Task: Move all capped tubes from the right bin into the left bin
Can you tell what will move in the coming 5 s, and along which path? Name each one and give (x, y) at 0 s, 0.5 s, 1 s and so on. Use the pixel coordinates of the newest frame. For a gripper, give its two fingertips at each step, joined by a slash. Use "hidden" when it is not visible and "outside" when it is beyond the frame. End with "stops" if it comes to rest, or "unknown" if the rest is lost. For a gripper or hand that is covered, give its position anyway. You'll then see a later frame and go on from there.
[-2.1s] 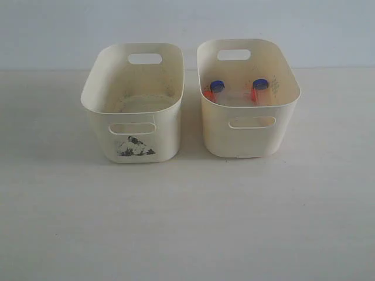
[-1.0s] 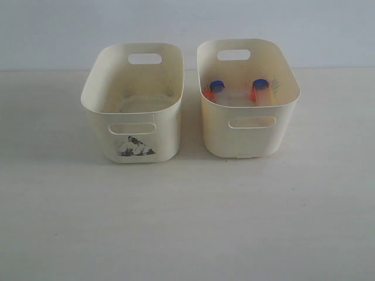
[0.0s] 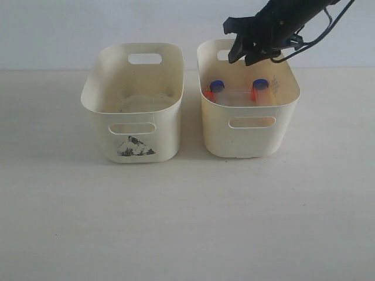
blue-capped clear tube: (221, 99) (222, 100) (221, 102) (221, 105) (220, 106) (223, 90) (227, 69) (218, 51) (169, 82) (149, 95) (148, 96)
robot's right gripper: (228, 55)/(245, 58) (220, 71)/(245, 75) (212, 53)/(237, 60) (208, 44)/(219, 46) (203, 90)/(229, 95) (212, 93)/(240, 95) (218, 106)/(231, 108) (205, 39)/(220, 43) (140, 46)/(156, 51) (179, 56)/(198, 56) (224, 63)/(241, 57)

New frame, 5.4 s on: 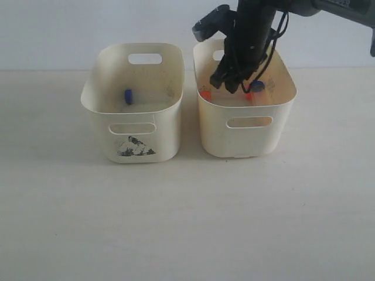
orange-capped clear tube: (230, 94) (230, 94) (230, 94) (230, 95) (231, 95) (231, 95) (242, 68) (226, 24) (172, 55) (129, 96) (121, 111)
blue-capped clear tube: (259, 100) (259, 100) (259, 100) (259, 100) (259, 100) (258, 100) (251, 105) (253, 106) stops
robot's right gripper: (229, 90)/(244, 76) (234, 96)/(240, 81) (229, 109)/(229, 92) (225, 93)/(225, 75) (225, 100)/(224, 82) (227, 99)/(227, 87) (229, 77)/(232, 65) (217, 15)/(226, 4) (135, 3)/(149, 5) (115, 26)/(142, 31) (177, 14)/(194, 15)

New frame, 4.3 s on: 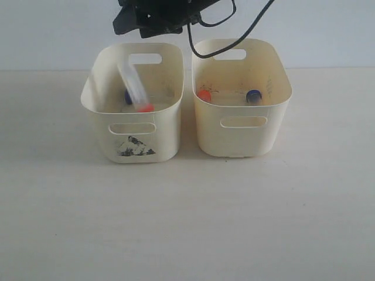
orange-capped clear tube: (135, 85) (121, 111) stops
orange-capped clear tube: (207, 105) (207, 105) (207, 105) (207, 105) (207, 105) (207, 105) (207, 105) (207, 105) (208, 105) (217, 95) (218, 67)
robot's right gripper: (112, 23)/(138, 28) (130, 36)/(153, 38) (228, 30)/(249, 31) (222, 72)/(245, 73) (213, 73)/(235, 74) (205, 83)/(223, 89) (200, 78)/(217, 84) (196, 95)/(220, 104) (201, 104)/(217, 107) (206, 103)/(219, 105) (214, 53)/(229, 56)

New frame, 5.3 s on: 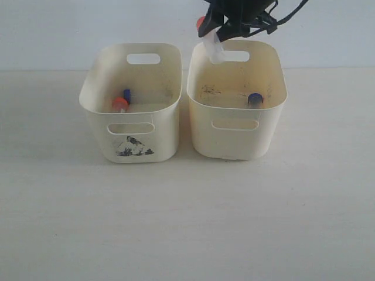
orange-capped clear tube: (211, 40) (156, 52) (132, 108) (140, 109) (138, 109) (136, 109) stops
blue-capped clear tube: (254, 109) (254, 109) (254, 109) (254, 109) (254, 109) (254, 109) (254, 109) (255, 109) (259, 110) (264, 111) (267, 111)
plain cream plastic bin: (236, 100) (236, 100) (236, 100) (236, 100) (236, 100) (236, 100) (236, 100) (238, 100) (243, 100) (245, 100) (246, 100)
robot's right gripper: (197, 31)/(213, 37) (138, 41)/(155, 49) (120, 49)/(155, 60) (160, 74)/(166, 74) (240, 43)/(247, 41) (226, 76)/(256, 69) (237, 100)/(264, 95) (236, 97)/(261, 94) (238, 100)/(263, 97) (248, 97)/(272, 91) (248, 97)/(273, 91)

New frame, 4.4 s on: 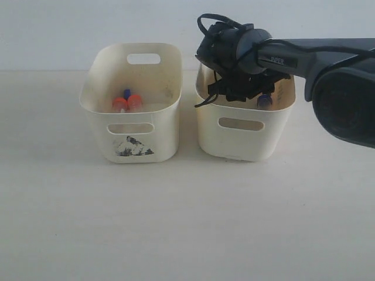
blue-capped clear tube: (263, 111) (266, 111) (269, 112) (270, 112) (271, 113) (271, 113) (271, 113) (277, 114) (296, 90) (263, 106) (240, 115)
plain cream plastic bin: (244, 100) (246, 100) (248, 101) (248, 101) (249, 101) (249, 101) (249, 101) (257, 102) (263, 94) stops
robot's right gripper: (245, 97)/(269, 92) (248, 97)/(273, 91) (249, 102)/(273, 97) (250, 111)/(275, 108) (265, 115)/(271, 114) (262, 51)/(263, 50) (265, 50)/(296, 49) (303, 83)/(307, 83) (298, 47)/(298, 47) (296, 46)/(296, 46) (279, 62)/(279, 62)

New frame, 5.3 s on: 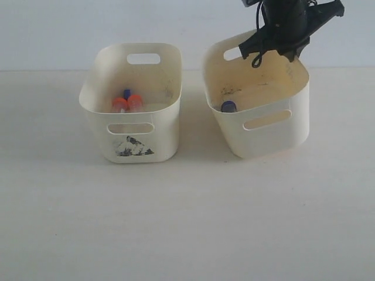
blue-capped clear tube: (232, 115) (220, 115) (210, 115) (210, 115) (210, 115) (209, 115) (209, 115) (209, 115) (208, 115) (205, 115) (204, 116)
plain cream plastic bin: (258, 95) (250, 99) (244, 102) (244, 102) (243, 102) (241, 101) (242, 102) (242, 102) (241, 102) (236, 102) (235, 102)
robot's right gripper: (290, 55)/(291, 55) (273, 81)/(294, 73) (276, 57)/(307, 46) (215, 63)/(243, 65) (200, 93)/(226, 97) (199, 99)/(223, 102) (203, 82)/(229, 85) (216, 81)/(232, 83) (212, 94)/(235, 98) (203, 101)/(225, 106) (194, 96)/(216, 103)

